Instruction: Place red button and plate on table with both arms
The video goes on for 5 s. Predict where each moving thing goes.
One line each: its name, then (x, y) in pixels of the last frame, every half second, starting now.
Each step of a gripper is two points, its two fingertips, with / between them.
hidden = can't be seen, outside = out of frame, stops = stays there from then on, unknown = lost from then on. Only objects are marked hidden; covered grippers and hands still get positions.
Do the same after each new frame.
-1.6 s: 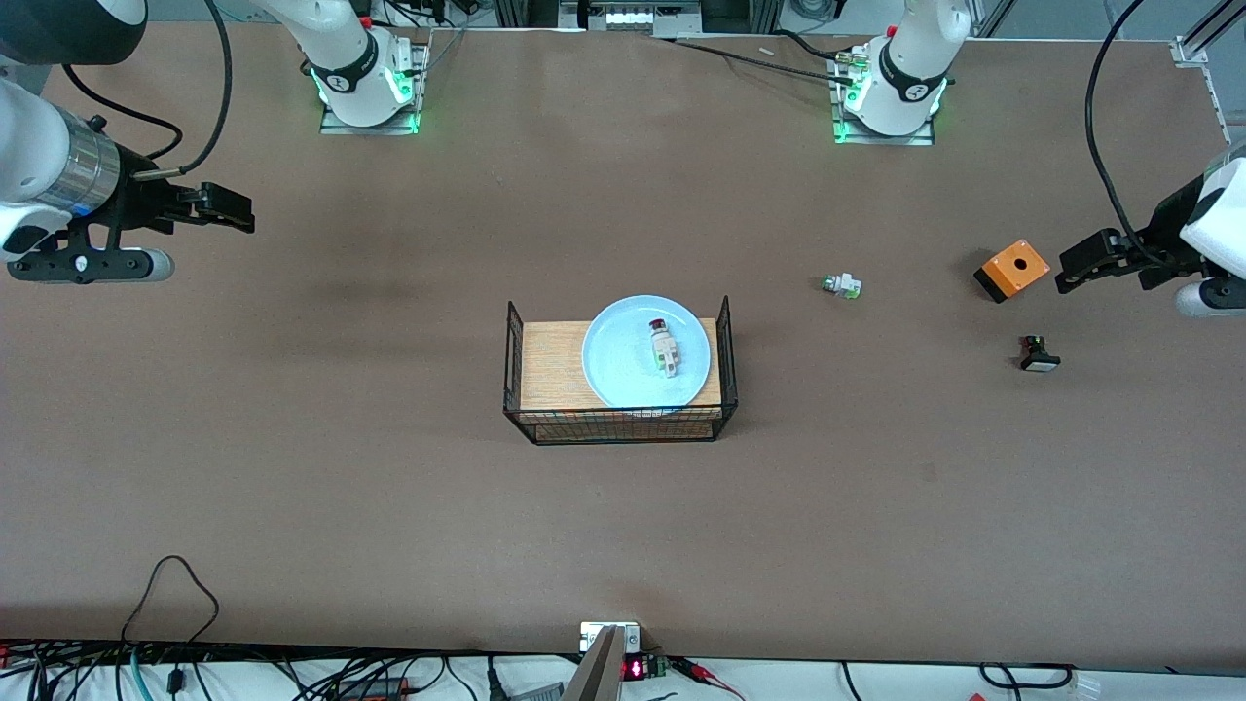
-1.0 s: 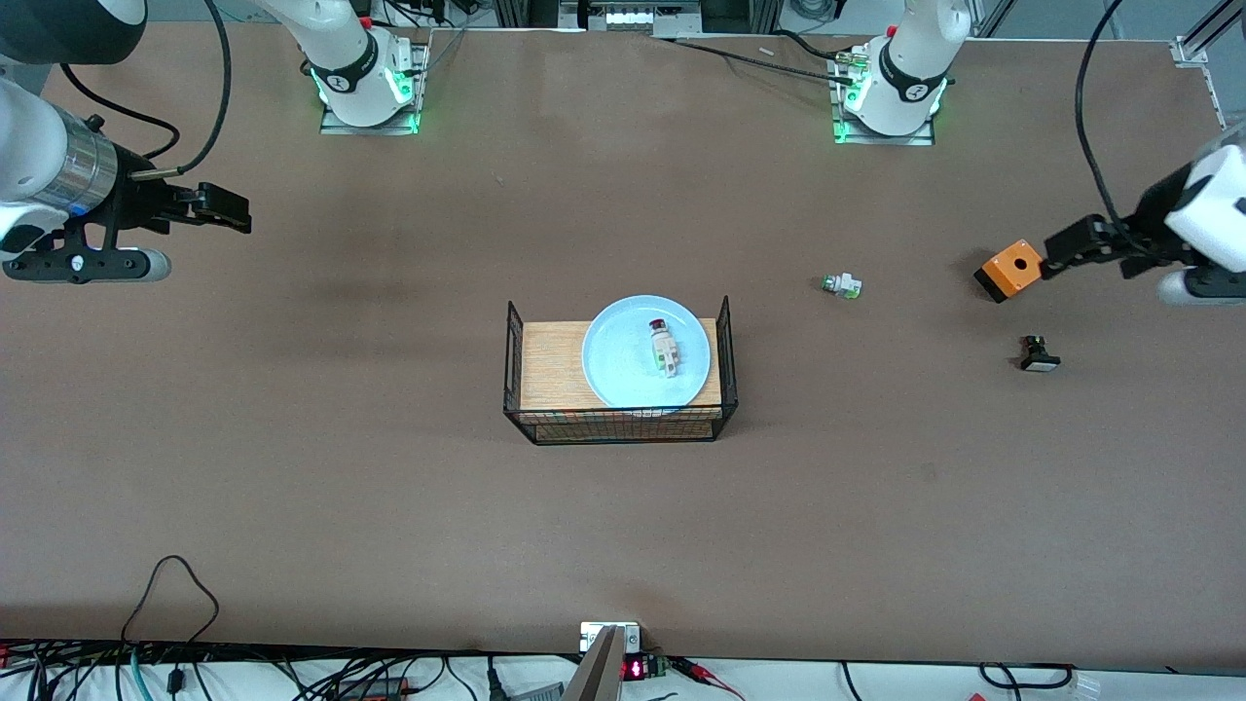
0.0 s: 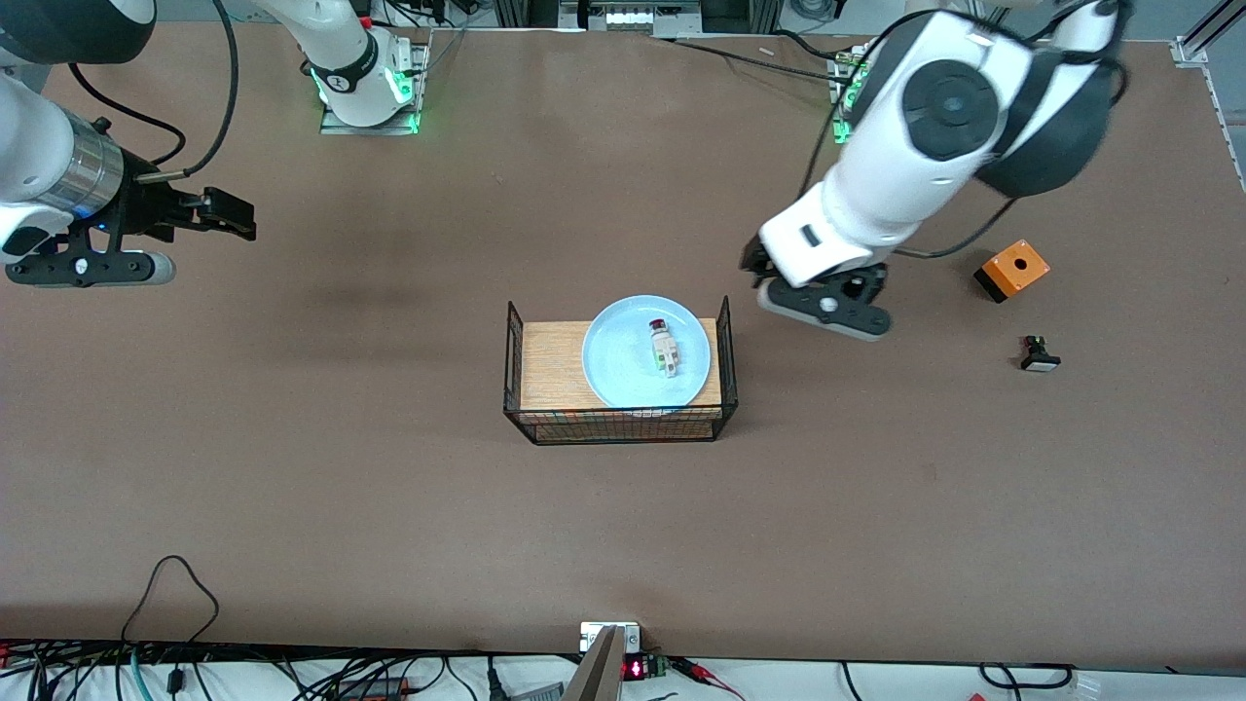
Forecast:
red-capped push button: (664, 349) hidden hidden hidden hidden hidden hidden hidden (807, 346) (965, 367) (1060, 357)
robot's left gripper: (758, 282)/(826, 303) (646, 282)/(710, 297) (630, 323)/(691, 333) (630, 339)/(689, 344) (640, 345)/(679, 349) (649, 347)/(670, 349) (649, 344)/(670, 346) (662, 317)/(686, 319) (824, 361)/(849, 363) (946, 373)/(974, 373) (1073, 343)/(1100, 343)
robot's right gripper: (174, 234)/(249, 233) (196, 277)/(268, 276) (212, 286)/(283, 284) (275, 269)/(335, 281) (362, 235)/(417, 268) (410, 230)/(461, 265) (443, 222)/(491, 262) (485, 254)/(532, 290) (530, 280)/(575, 315) (559, 316)/(603, 348) (570, 327)/(613, 355)

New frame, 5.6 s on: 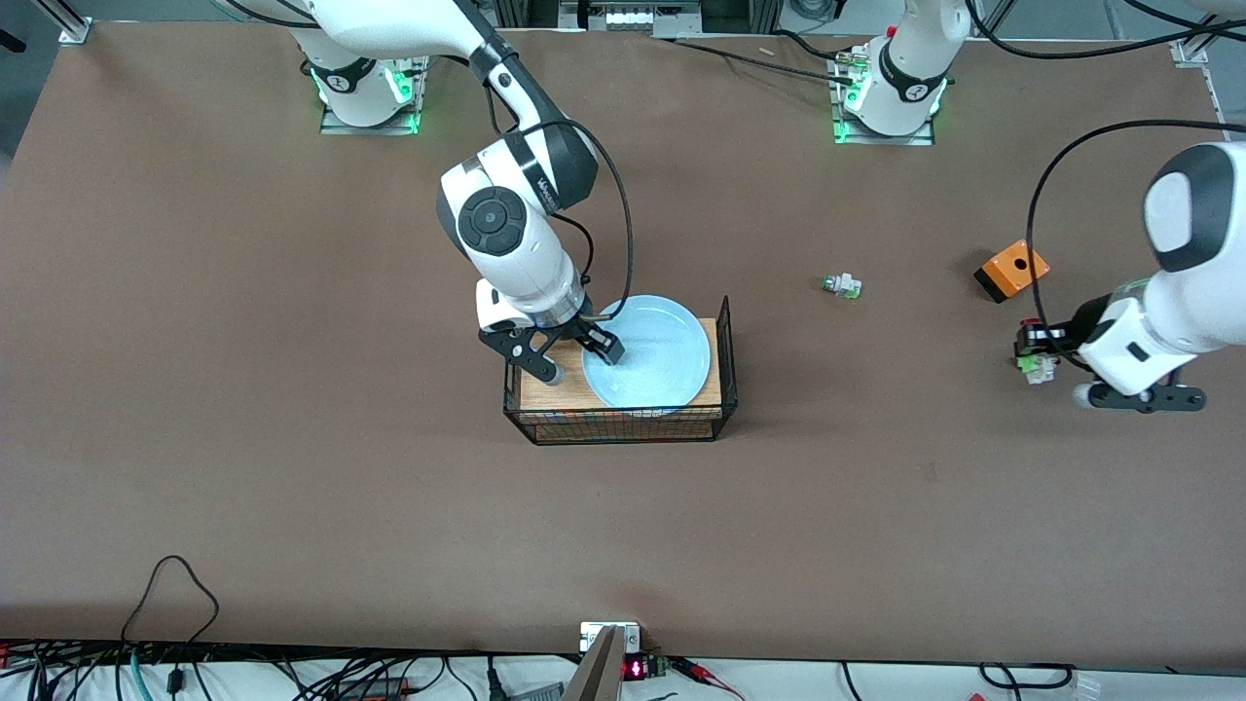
red-capped push button: (1036, 352) (980, 338) (942, 328) (928, 330) stops
light blue plate: (646, 354) (652, 355) (657, 359) (649, 355) (631, 333) (589, 302) (547, 272) (481, 260) (369, 300) (338, 348) (343, 385)
robot's left gripper: (1018, 351)/(1041, 351) (964, 336)/(985, 337) (929, 319)/(948, 320) (914, 331)/(931, 332) (913, 330)/(957, 333) (955, 329)/(1013, 333) (1007, 327)/(1074, 328) (1034, 324)/(1107, 322) (1040, 325)/(1113, 322) (1065, 324)/(1142, 319) (1073, 310)/(1153, 307)
robot's right gripper: (571, 336)/(608, 359) (582, 341)/(604, 356) (608, 336)/(610, 337) (597, 328)/(598, 329) (597, 298)/(599, 299) (581, 250)/(582, 251) (540, 208)/(542, 209) (414, 237)/(416, 238) (285, 295)/(286, 295) (278, 352)/(279, 352) (297, 399)/(298, 399)

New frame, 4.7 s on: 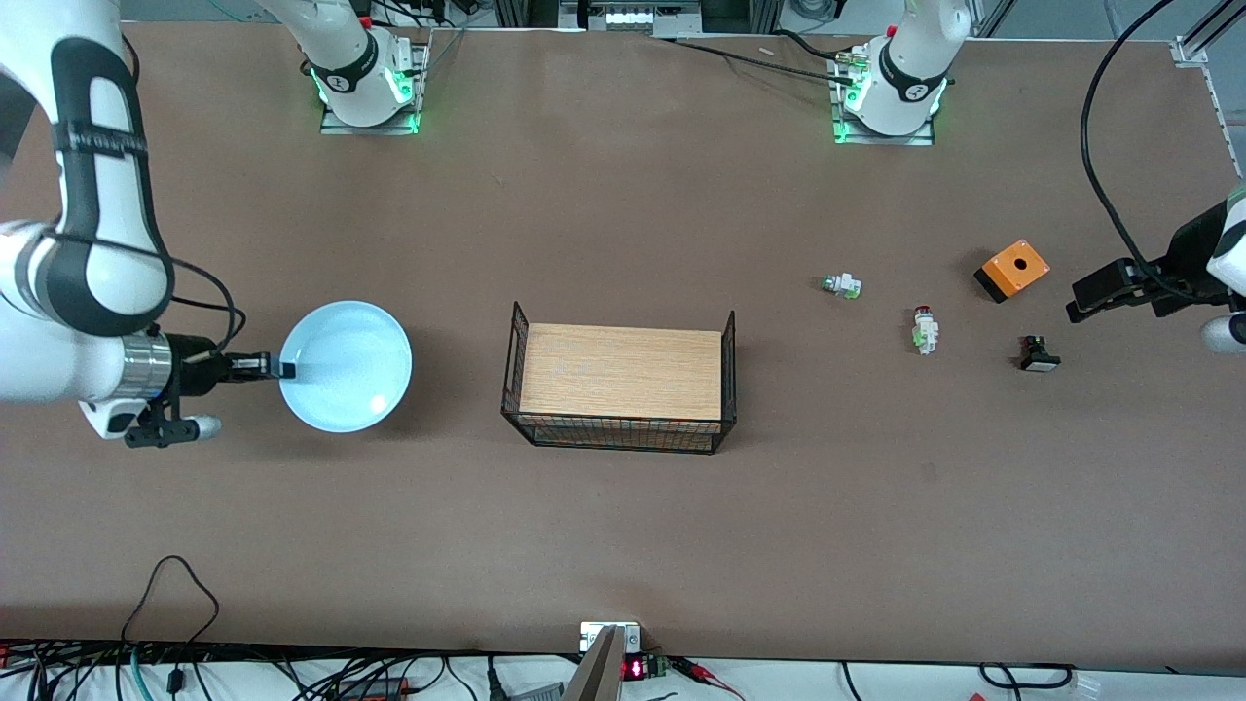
light blue plate: (345, 366) (341, 395) (337, 414) (340, 418) stops
robot's left gripper: (1073, 315)/(1151, 310) (1077, 309)/(1158, 308) (1082, 310)/(1163, 307) (1080, 303)/(1160, 301) (1063, 287)/(1142, 286) (1071, 287)/(1150, 285) (1078, 280)/(1159, 278) (1079, 279)/(1159, 277) (1080, 279)/(1161, 277) (1094, 280)/(1174, 276) (1099, 286)/(1179, 282)
robot's right gripper: (289, 371)/(290, 371) (294, 409)/(295, 408) (288, 432)/(289, 432) (292, 436)/(293, 436) (292, 438)/(293, 437) (289, 445)/(306, 435) (275, 457)/(310, 433) (257, 444)/(304, 421) (232, 355)/(294, 345) (193, 292)/(264, 281) (196, 273)/(267, 263)

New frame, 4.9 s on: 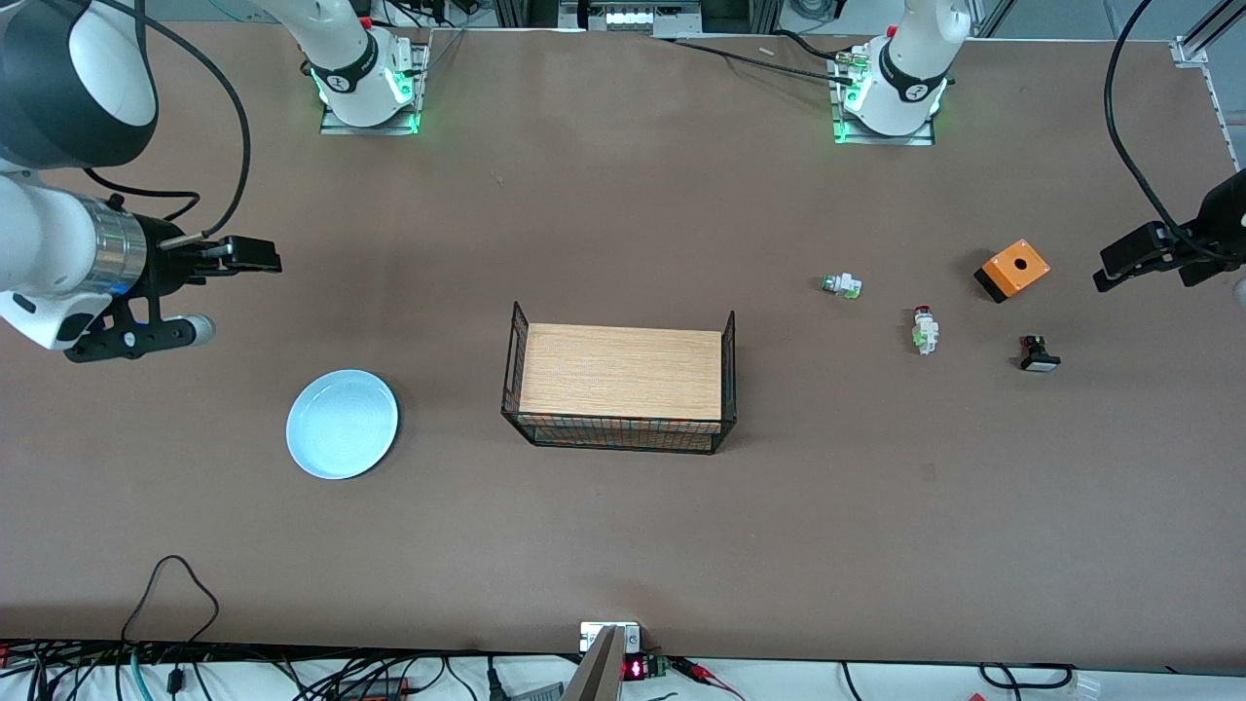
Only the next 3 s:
robot's left gripper: (1100, 285)/(1180, 280) (1098, 285)/(1178, 281) (1096, 284)/(1176, 280) (1095, 282)/(1174, 278) (1095, 282)/(1174, 278) (1085, 281)/(1165, 278) (1075, 280)/(1156, 278)
robot's right gripper: (204, 275)/(274, 264) (134, 224)/(204, 218) (145, 186)/(219, 188) (142, 194)/(216, 199) (126, 224)/(201, 230) stops

